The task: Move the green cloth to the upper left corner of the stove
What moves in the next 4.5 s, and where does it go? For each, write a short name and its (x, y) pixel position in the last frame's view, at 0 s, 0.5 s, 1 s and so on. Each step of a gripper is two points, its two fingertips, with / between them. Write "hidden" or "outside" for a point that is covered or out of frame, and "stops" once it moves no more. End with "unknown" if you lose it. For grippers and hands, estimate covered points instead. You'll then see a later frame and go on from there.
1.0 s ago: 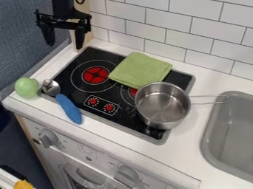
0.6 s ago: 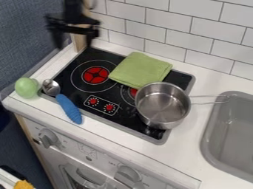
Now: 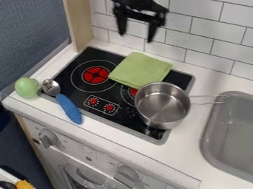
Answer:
green cloth: (140, 70) (140, 70) (140, 70) (137, 71) (131, 72) (111, 67) (97, 64) (93, 64) (89, 64) (89, 64)
black robot gripper: (122, 35)/(149, 42) (125, 53)/(149, 60) (123, 69)/(146, 76) (117, 70)/(137, 77) (111, 69)/(130, 78) (92, 61)/(110, 71) (78, 60)/(96, 68) (73, 45)/(93, 53) (68, 30)/(89, 39) (88, 28)/(113, 37)

